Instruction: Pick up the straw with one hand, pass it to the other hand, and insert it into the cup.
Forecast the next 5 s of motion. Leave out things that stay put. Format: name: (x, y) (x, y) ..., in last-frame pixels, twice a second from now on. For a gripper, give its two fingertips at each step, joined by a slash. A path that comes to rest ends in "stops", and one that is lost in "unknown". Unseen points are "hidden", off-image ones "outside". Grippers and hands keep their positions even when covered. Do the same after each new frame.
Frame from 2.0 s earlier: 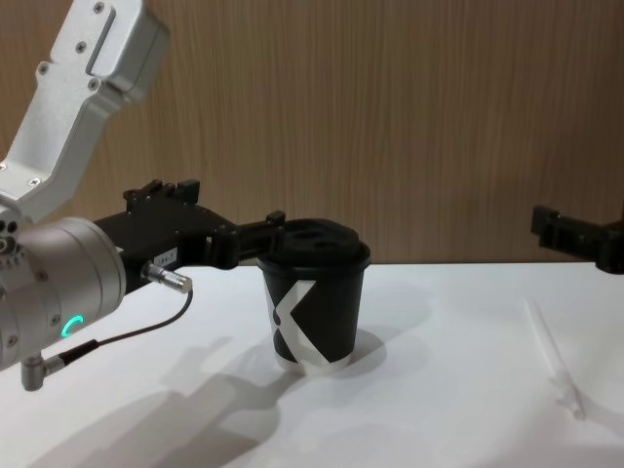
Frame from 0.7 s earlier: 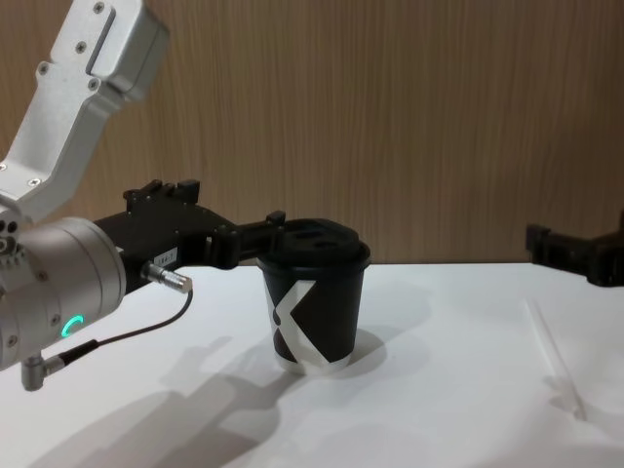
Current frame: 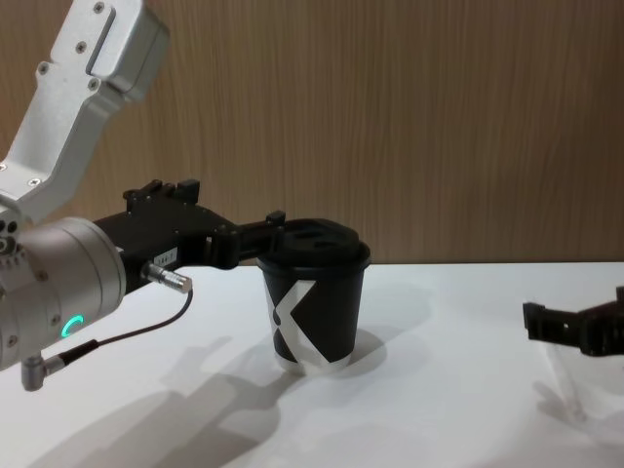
white straw: (554, 357) (554, 357) (554, 357) (559, 355) (539, 350) (534, 324) (512, 239) (473, 118) (428, 32) (395, 6) (371, 4)
left gripper: (279, 227)/(192, 193) (279, 227)/(192, 193) (279, 227)/(192, 193) (279, 227)/(192, 193) (279, 227)/(192, 193) (279, 227)/(192, 193) (279, 227)/(192, 193) (279, 227)/(192, 193) (279, 227)/(192, 193) (278, 226)/(192, 192) (275, 204)/(188, 175)
right gripper: (530, 318)/(622, 300) (536, 357)/(622, 339) (541, 379)/(622, 361) (562, 379)/(612, 370) (580, 381)/(593, 377) (575, 357)/(585, 354) (556, 276)/(564, 273) (519, 162)/(528, 157) (466, 73)/(475, 68) (414, 28)/(422, 23) (379, 14)/(388, 9)

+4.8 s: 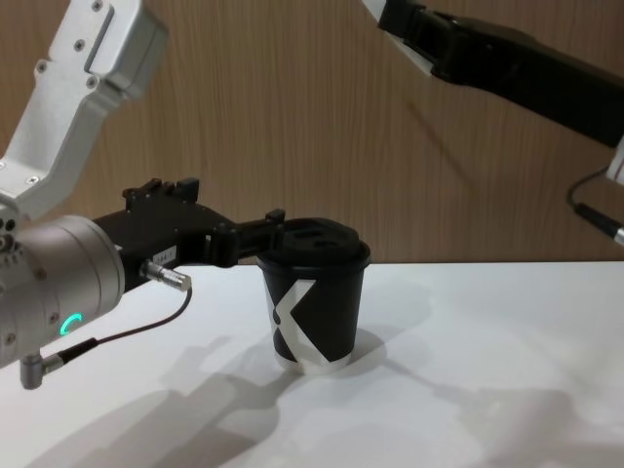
white straw: (375, 4) (364, 4) stops
left gripper: (278, 225)/(191, 191) (270, 173)/(182, 150) (271, 125)/(184, 118) (278, 73)/(188, 83) (283, 27)/(190, 46) (288, 4)/(215, 35) (291, 0)/(224, 14) (298, 0)/(235, 0) (306, 0)/(245, 0) (318, 0)/(257, 0) (330, 0)/(270, 0)
right gripper: (385, 17)/(394, 11) (371, 11)/(379, 6) (367, 9)/(375, 4) stops

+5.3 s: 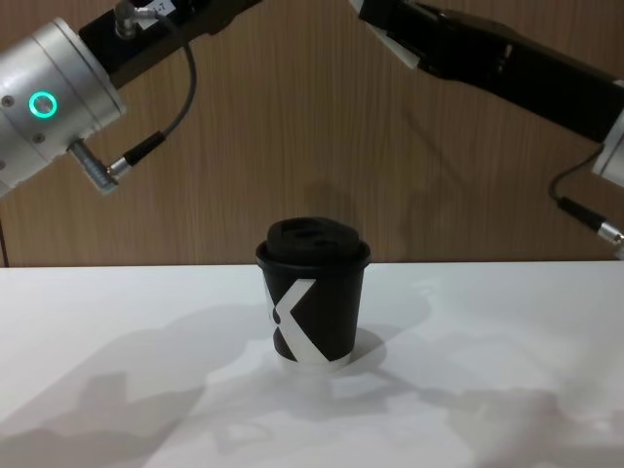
white straw: (360, 4) (360, 4) (360, 4) (348, 6) (337, 7) (330, 23) (320, 60) (308, 85) (304, 98) (308, 112) (311, 126)
left gripper: (336, 0)/(280, 0) (319, 0)/(292, 0) (307, 0)/(301, 0) (308, 0)/(302, 0) (309, 0)/(303, 0) (317, 0)/(311, 1) (321, 18)/(314, 20) (312, 50)/(306, 50) (309, 67)/(303, 65) (313, 85)/(307, 83) (315, 99)/(309, 97)
right gripper: (366, 8)/(374, 3) (366, 8)/(374, 3) (365, 8)/(374, 3) (353, 5)/(383, 5) (342, 3)/(391, 8) (330, 1)/(399, 10) stops

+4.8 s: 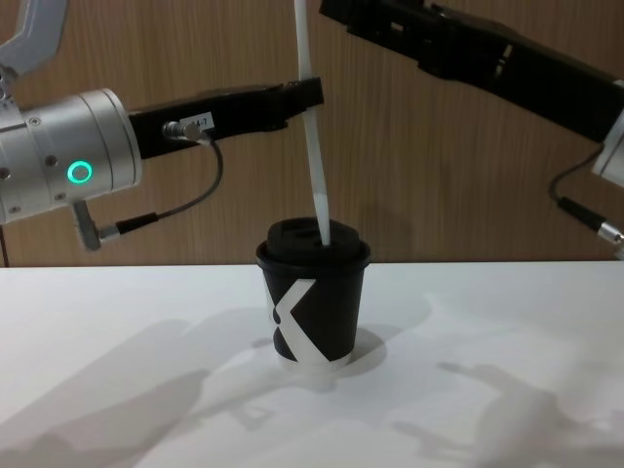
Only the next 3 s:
white straw: (310, 120) (311, 136) (316, 184) (319, 213) stops
left gripper: (315, 93)/(309, 91) (316, 108)/(309, 107) (324, 132)/(304, 133) (332, 160)/(293, 158) (337, 186)/(280, 179) (337, 202)/(267, 191) (331, 203)/(255, 190)
right gripper: (328, 1)/(401, 10) (328, 1)/(401, 10) (328, 1)/(401, 10) (346, 1)/(415, 7) (378, 0)/(440, 3) (411, 2)/(463, 0) (446, 5)/(483, 0)

